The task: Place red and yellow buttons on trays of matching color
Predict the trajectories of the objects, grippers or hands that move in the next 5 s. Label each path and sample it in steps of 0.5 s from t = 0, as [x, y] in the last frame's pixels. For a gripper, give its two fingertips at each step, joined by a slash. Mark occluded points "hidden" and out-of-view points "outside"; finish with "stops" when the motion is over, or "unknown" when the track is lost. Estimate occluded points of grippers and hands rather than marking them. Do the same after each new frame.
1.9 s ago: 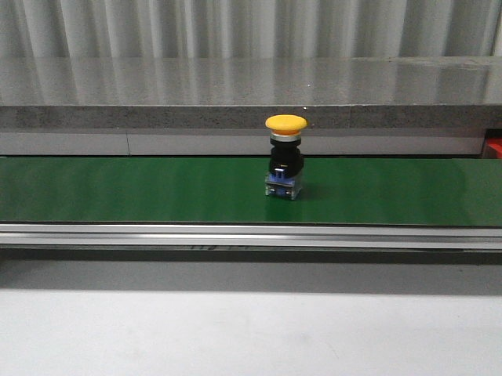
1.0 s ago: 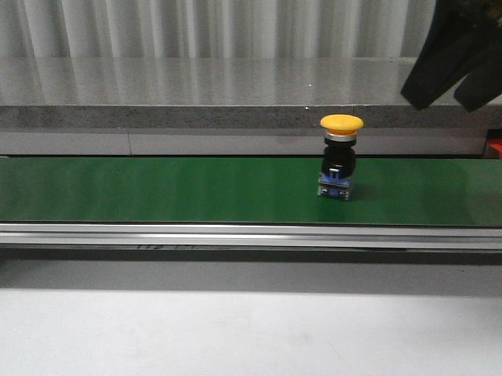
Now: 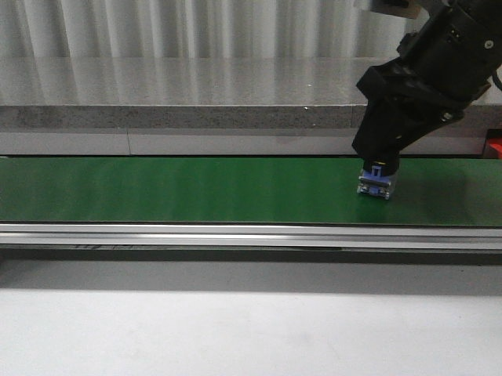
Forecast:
robot's right gripper: [367, 140]/[389, 138] outside outside outside outside outside outside outside outside outside outside

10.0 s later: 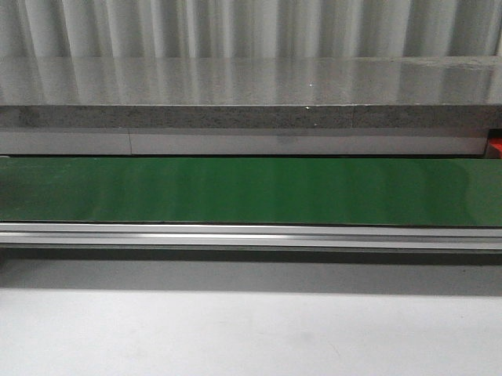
red push button: hidden [1, 167] [9, 156] [37, 155] [64, 155] [91, 156] [118, 156] [146, 156] [173, 156] [202, 156] [230, 157]

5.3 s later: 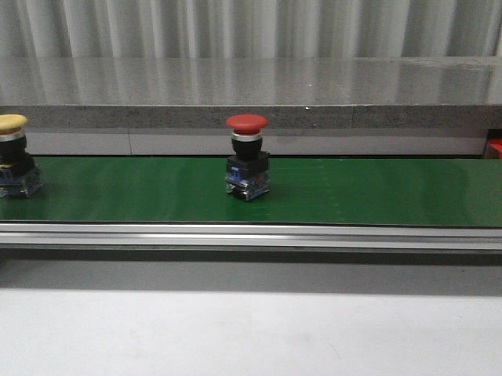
red push button: [248, 157] [276, 157] [304, 157] [331, 157] [428, 65] hidden hidden hidden hidden hidden hidden
yellow push button: [16, 156] [40, 156] [66, 156] [93, 156] [122, 156] [150, 156] [178, 156] [207, 156] [236, 157] [267, 157] [299, 157]
robot's right gripper: outside outside [339, 118]/[389, 112] [312, 142]/[344, 138] [413, 60]/[441, 59] outside outside outside outside outside outside

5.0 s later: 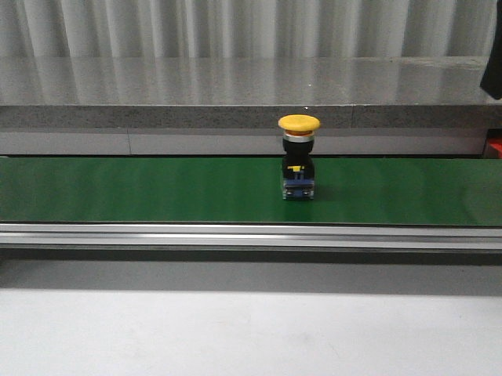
yellow push button: [299, 157] [330, 157] [357, 158] [373, 159] hidden hidden hidden hidden hidden hidden hidden
robot's right gripper: outside [378, 135]/[421, 124] [334, 142]/[375, 132] [369, 139]/[395, 138] outside outside outside outside outside outside outside

